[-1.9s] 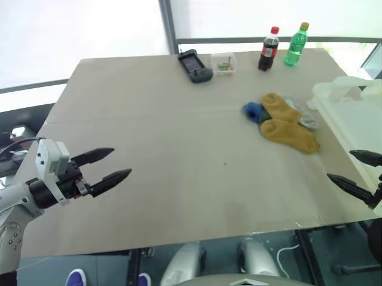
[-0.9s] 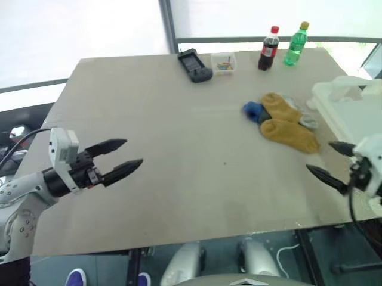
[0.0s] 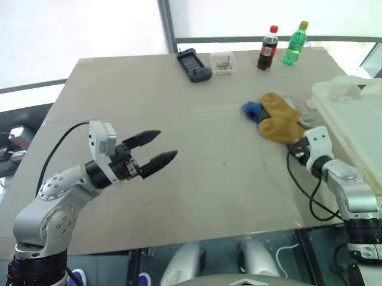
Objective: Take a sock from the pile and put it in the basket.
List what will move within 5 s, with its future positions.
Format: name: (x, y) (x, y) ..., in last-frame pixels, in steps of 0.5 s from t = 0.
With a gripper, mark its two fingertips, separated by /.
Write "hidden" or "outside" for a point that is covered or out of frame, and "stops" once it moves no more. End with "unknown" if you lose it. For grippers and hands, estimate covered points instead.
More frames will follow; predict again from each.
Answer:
mustard yellow sock: (286, 133) (267, 147) (241, 166) (227, 176) (229, 175) (232, 175) stops
left gripper: (161, 132)/(177, 151) (161, 132)/(178, 152) (165, 141)/(181, 161) (178, 150)/(191, 167) (207, 170)/(208, 174) (216, 178)/(218, 180) (217, 174)/(219, 177) (205, 149)/(213, 163) (207, 140)/(220, 155) (194, 129)/(213, 148) (180, 131)/(196, 152)
right gripper: (299, 138)/(288, 144) (279, 156)/(275, 159) (257, 169)/(251, 175) (244, 171)/(238, 183) (250, 163)/(248, 169) (254, 165)/(251, 167) (261, 171)/(258, 173) (266, 164)/(255, 173) (276, 139)/(259, 148) (280, 126)/(266, 132) (283, 124)/(272, 130)

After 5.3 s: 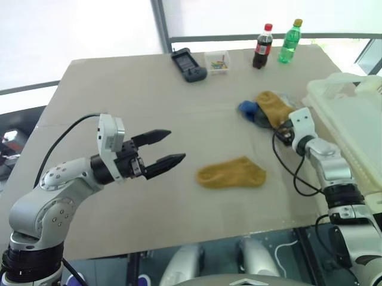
mustard yellow sock: (276, 111) (265, 120) (245, 133) (229, 144) (238, 143) (241, 145) (240, 146) (241, 145) (243, 144) (243, 144) (239, 150)
left gripper: (171, 132)/(186, 155) (171, 133)/(186, 156) (171, 136)/(186, 158) (173, 139)/(187, 158) (189, 136)/(200, 150) (215, 137)/(219, 142) (222, 140)/(224, 142) (216, 138)/(222, 141) (211, 136)/(221, 141) (222, 142)/(225, 144) (217, 149)/(218, 151)
right gripper: (285, 123)/(276, 129) (271, 131)/(265, 135) (255, 140)/(250, 145) (249, 143)/(245, 151) (265, 137)/(260, 149) (267, 136)/(260, 149) (267, 138)/(258, 149) (270, 138)/(258, 148) (269, 141)/(254, 148) (264, 142)/(257, 145) (259, 149)/(255, 151)

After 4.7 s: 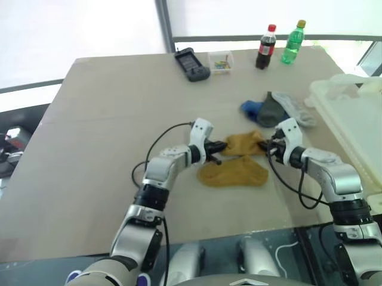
mustard yellow sock: (234, 175) (234, 175) (234, 175) (235, 174) (244, 170) (245, 170) (245, 170) (247, 170) (245, 170) (241, 170) (237, 170)
mustard yellow sock: (243, 144) (236, 154) (236, 164) (237, 169) (245, 167) (246, 167) (245, 167) (247, 167) (245, 168) (241, 168) (237, 168)
left gripper: (226, 144)/(227, 146) (210, 152)/(211, 154) (209, 164)/(210, 166) (204, 165)/(212, 172) (204, 150)/(215, 160) (217, 153)/(227, 166) (209, 160)/(219, 167) (212, 167)/(220, 172) (215, 165)/(222, 169) (215, 161)/(219, 165) (215, 157)/(217, 160)
right gripper: (261, 142)/(258, 144) (257, 154)/(253, 156) (256, 165)/(252, 168) (258, 164)/(247, 176) (268, 157)/(252, 174) (272, 152)/(254, 168) (270, 145)/(252, 163) (279, 152)/(264, 177) (283, 156)/(269, 183) stops

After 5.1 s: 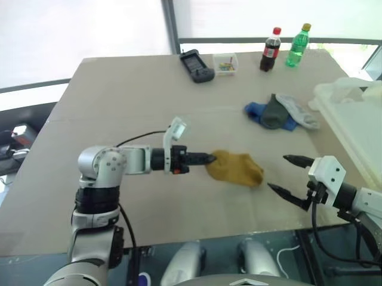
mustard yellow sock: (236, 170) (241, 170) (243, 171) (245, 172) (251, 171) (253, 172) (256, 172) (258, 172) (261, 169) (264, 169) (264, 170)
mustard yellow sock: (236, 168) (241, 168) (243, 168) (245, 169) (252, 168) (254, 170) (257, 170) (259, 170) (261, 168) (264, 167) (264, 168)
left gripper: (215, 157)/(216, 159) (222, 157)/(222, 159) (224, 158)/(224, 160) (224, 159)/(225, 161) (244, 156)/(244, 159) (261, 160)/(261, 162) (261, 161)/(261, 164) (269, 155)/(273, 160) (258, 154)/(267, 166) (245, 148)/(253, 166) (230, 133)/(236, 154)
right gripper: (283, 156)/(267, 184) (273, 156)/(263, 177) (263, 156)/(258, 168) (254, 159)/(253, 161) (256, 165)/(254, 168) (264, 171)/(262, 176) (266, 159)/(264, 178) (295, 161)/(284, 176) (300, 156)/(286, 171) (295, 152)/(279, 167) (279, 145)/(258, 163)

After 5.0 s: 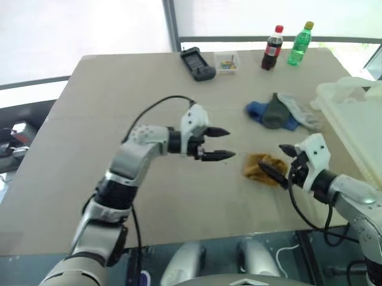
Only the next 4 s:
mustard yellow sock: (264, 170) (263, 169) (261, 169) (295, 144) (353, 113) (365, 123) (373, 130) (373, 130) (375, 133)
mustard yellow sock: (264, 168) (263, 167) (261, 167) (295, 143) (353, 111) (365, 122) (372, 129) (372, 129) (375, 132)
left gripper: (230, 133)/(236, 154) (217, 141)/(223, 162) (208, 145)/(215, 165) (207, 134)/(214, 155) (213, 120)/(221, 144) (217, 115)/(226, 138) (217, 114)/(227, 134) (209, 116)/(220, 135) (167, 147)/(177, 164)
right gripper: (279, 145)/(258, 163) (278, 155)/(257, 164) (273, 161)/(254, 168) (297, 140)/(288, 142) (352, 107)/(347, 110) (366, 118)/(363, 121) (376, 127)/(374, 131) (369, 119)/(374, 129) (302, 148)/(285, 173)

